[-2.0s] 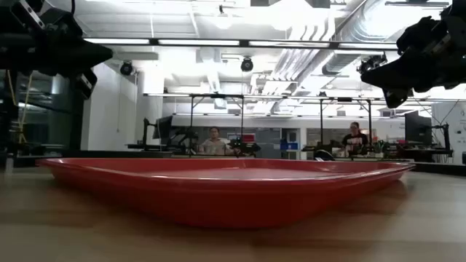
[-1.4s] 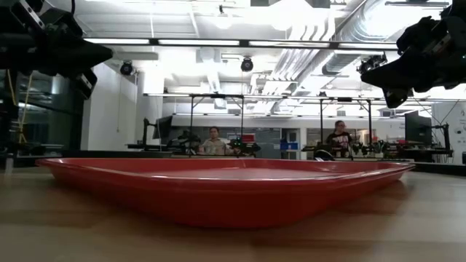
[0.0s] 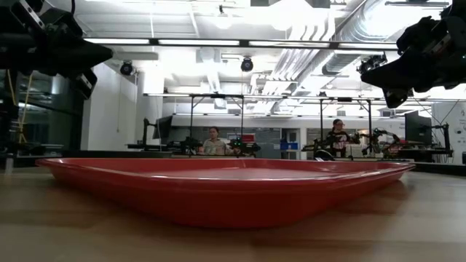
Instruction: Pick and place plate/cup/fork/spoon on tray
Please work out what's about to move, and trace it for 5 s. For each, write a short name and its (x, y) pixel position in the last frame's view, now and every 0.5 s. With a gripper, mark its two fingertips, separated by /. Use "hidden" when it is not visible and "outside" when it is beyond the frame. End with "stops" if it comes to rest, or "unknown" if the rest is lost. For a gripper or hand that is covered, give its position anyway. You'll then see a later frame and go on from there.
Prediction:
robot's right gripper: (362, 79)/(362, 79) (362, 80)/(362, 80) (362, 79)/(362, 79) (362, 79)/(362, 79) (362, 79)/(362, 79) (359, 30)/(359, 30) (353, 31)/(353, 33) (340, 111)/(355, 116) (343, 155)/(356, 158) (345, 171)/(357, 171) (353, 167)/(355, 167)

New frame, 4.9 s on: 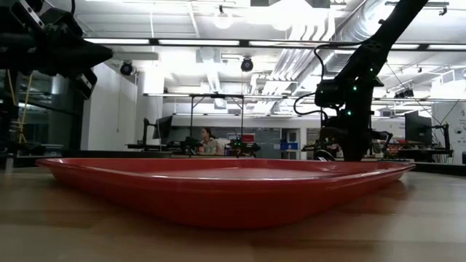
red tray: (226, 189) (226, 189) (226, 189) (226, 189) (226, 189) (226, 189) (226, 189) (218, 191) (213, 191) stops
fork with pink handle: hidden (348, 135) (324, 143) (310, 154) (308, 162) (307, 164) (307, 167) (303, 168) stops
robot's right gripper: (351, 170)/(352, 170) (334, 133)/(335, 133) (302, 131)/(302, 132) (299, 162)/(300, 162) (302, 165)/(304, 164) (300, 165)/(302, 165) (301, 174)/(304, 173) (294, 170)/(300, 169) (299, 150)/(306, 150) (347, 143)/(361, 142) (345, 155)/(354, 152)

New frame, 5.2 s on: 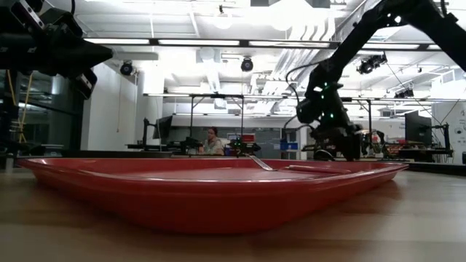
metal spoon: hidden hidden hidden (309, 124) (296, 119) (297, 154) (283, 159) (284, 164) (284, 170) stops
robot's right gripper: (354, 163)/(360, 160) (359, 171)/(362, 169) (358, 170)/(358, 169) (319, 131)/(319, 131) (288, 117)/(288, 117) (294, 152)/(294, 152) (284, 157)/(284, 157) (283, 170)/(283, 170) (284, 170)/(284, 170) (286, 164)/(294, 163) (283, 117)/(288, 119)

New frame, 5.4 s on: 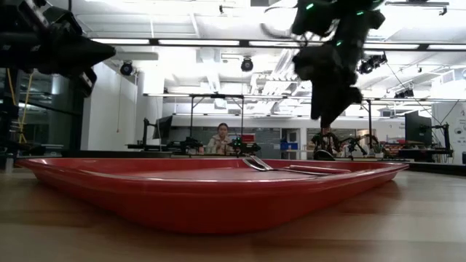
dark round plate: (116, 156) (116, 156) (116, 156) (116, 156) (115, 156) (146, 98) (176, 96) (203, 113) (231, 129) (218, 158) (216, 162)
robot's left gripper: (114, 51)/(114, 51) (129, 50)/(129, 46) (122, 96)/(136, 88) (128, 147)/(145, 145) (127, 164)/(137, 166) (166, 82)/(166, 82) (152, 21)/(152, 21) (161, 49)/(161, 49) (166, 122)/(166, 122) (152, 168)/(152, 168) (169, 168)/(160, 174)
robot's right gripper: (314, 119)/(323, 127) (302, 85)/(312, 98) (302, 87)/(312, 99) (302, 89)/(312, 99) (302, 89)/(311, 99) (302, 91)/(311, 99) (299, 84)/(308, 92) (305, 47)/(311, 62) stops

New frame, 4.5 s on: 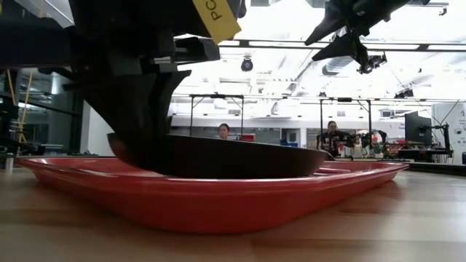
dark round plate: (218, 158) (216, 162) (216, 162) (216, 162) (216, 162) (216, 162) (216, 162) (216, 162) (216, 162) (233, 162) (251, 162)
amber faceted cup: hidden hidden hidden hidden hidden hidden hidden hidden (64, 39) (78, 64) (91, 88)
robot's left gripper: (152, 168)/(152, 168) (169, 168)/(160, 174) (182, 137)/(151, 139) outside outside outside outside outside (83, 26)/(83, 26) (119, 78)/(119, 78) (104, 80)/(104, 80)
robot's right gripper: (306, 46)/(312, 60) (306, 46)/(312, 60) (306, 46)/(312, 60) (306, 46)/(313, 60) (308, 49)/(315, 63) (309, 51)/(316, 65) (309, 52)/(316, 65) stops

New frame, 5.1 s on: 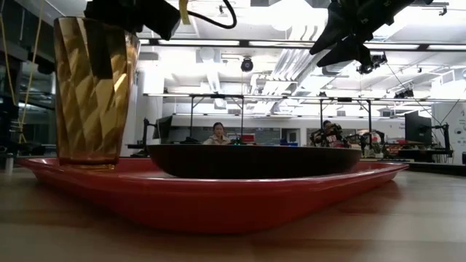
amber faceted cup: (94, 93) (102, 100) (109, 107) stops
robot's left gripper: (106, 81)/(106, 81) (106, 81)/(104, 78) (140, 71)/(141, 61) (155, 64)/(158, 54) (155, 64)/(158, 54) (156, 62)/(156, 52) (152, 45)/(148, 31) (140, 40)/(139, 27) (168, 19)/(165, 4) (178, 10)/outside (178, 11)/outside
robot's right gripper: (311, 54)/(317, 66) (311, 54)/(317, 65) (311, 54)/(317, 65) (311, 54)/(317, 65) (311, 53)/(317, 65) (311, 53)/(317, 65) (311, 53)/(317, 65) (311, 53)/(317, 65) (299, 36)/(305, 54) (310, 109)/(311, 111) (313, 162)/(313, 162)

